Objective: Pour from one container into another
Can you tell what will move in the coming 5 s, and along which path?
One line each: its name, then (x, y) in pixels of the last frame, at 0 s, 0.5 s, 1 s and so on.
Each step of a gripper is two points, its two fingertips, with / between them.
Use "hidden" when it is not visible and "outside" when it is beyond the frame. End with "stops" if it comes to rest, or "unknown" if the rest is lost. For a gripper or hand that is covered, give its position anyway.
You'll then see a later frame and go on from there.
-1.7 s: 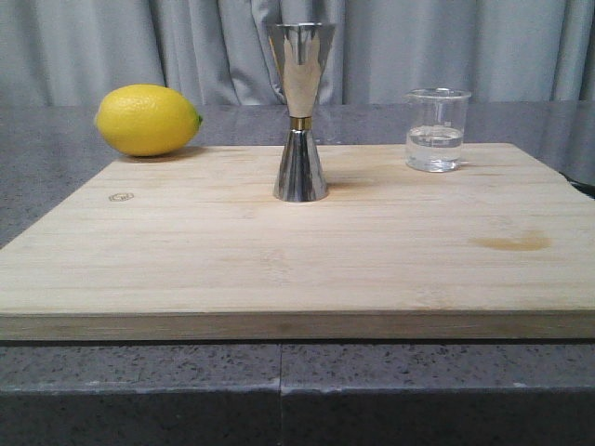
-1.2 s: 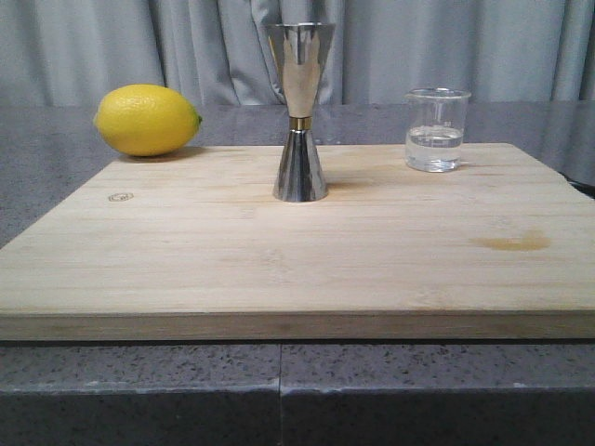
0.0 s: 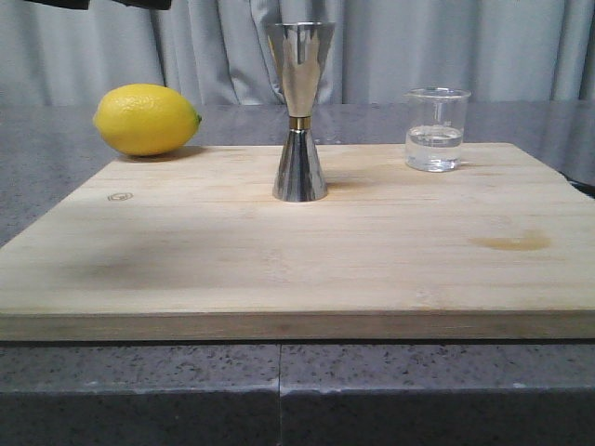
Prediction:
robot's left gripper: outside outside/(267, 1) (246, 16)/(305, 19) (252, 78)/(293, 80) (284, 99)/(322, 106) (290, 100)/(324, 107) (310, 118)/(344, 124) (317, 120)/(336, 123) (320, 120)/(332, 122) (322, 120)/(331, 121) (325, 111)/(334, 112)

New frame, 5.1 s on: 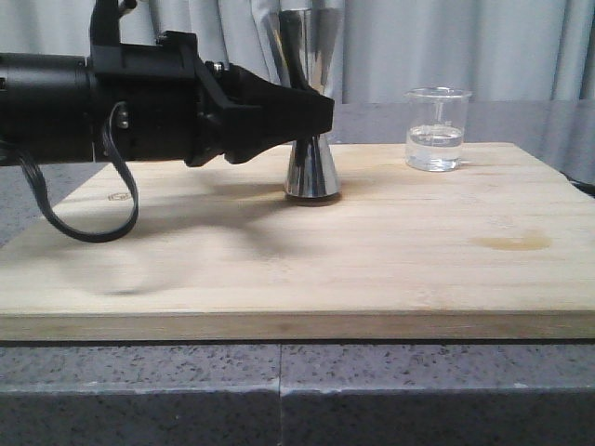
steel double-cone jigger: (310, 103) (319, 99) (322, 98) (324, 92) (324, 91) (325, 92) (327, 95) stops
small clear glass beaker: (436, 130) (436, 130) (436, 130) (436, 130) (436, 130) (436, 130) (436, 130) (436, 130) (436, 130) (436, 130) (430, 112)
robot's left gripper: (328, 112)/(337, 114) (337, 110)/(345, 112) (340, 110)/(348, 112) (342, 101)/(350, 103) (343, 103)/(351, 105) (344, 104)/(351, 106) (345, 107)/(353, 109) stops
robot's right gripper: outside (593, 20)/outside (501, 91)/(551, 85) (442, 131)/(500, 121) (430, 137)/(488, 127) (408, 132)/(464, 122) (399, 138)/(453, 129) (400, 133)/(453, 124) (405, 125)/(450, 118) (408, 125)/(447, 119) (403, 106)/(441, 99)

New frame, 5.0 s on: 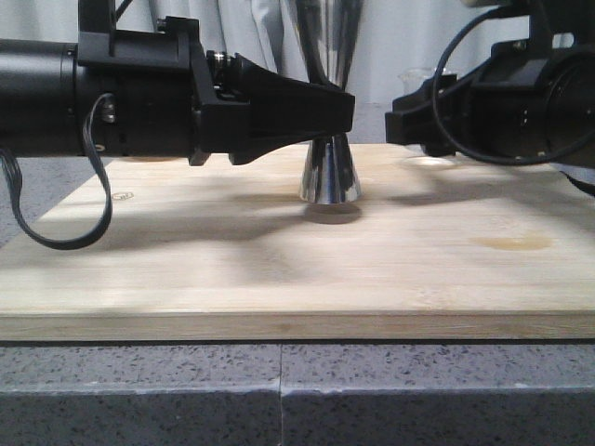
steel double-cone jigger: (328, 98) (330, 101) (330, 101) (330, 102) (331, 104) (332, 107) stops
small clear glass beaker: (430, 112) (431, 61) (423, 4) hidden hidden hidden hidden (428, 1) (425, 2) hidden hidden
robot's left gripper: (346, 110)/(354, 112) (347, 114)/(355, 116) (347, 114)/(355, 116) (348, 115)/(355, 117) (349, 117)/(356, 119) (350, 120)/(357, 122) stops
robot's right gripper: (403, 106)/(441, 99) (408, 51)/(448, 44) outside outside outside outside outside outside outside outside outside

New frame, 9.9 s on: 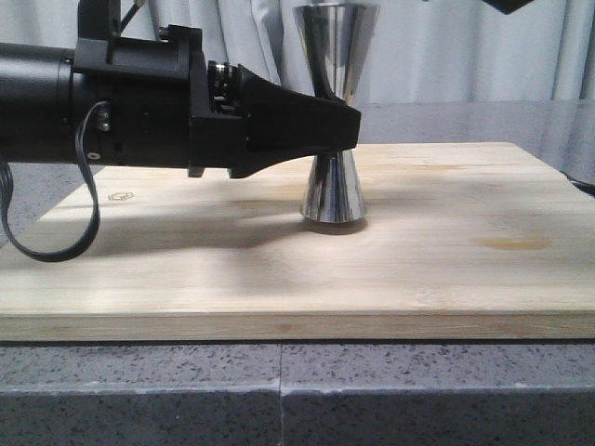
small clear glass beaker: (425, 0) (423, 0) (420, 1) (418, 0) (405, 0) (404, 0) hidden hidden hidden hidden hidden

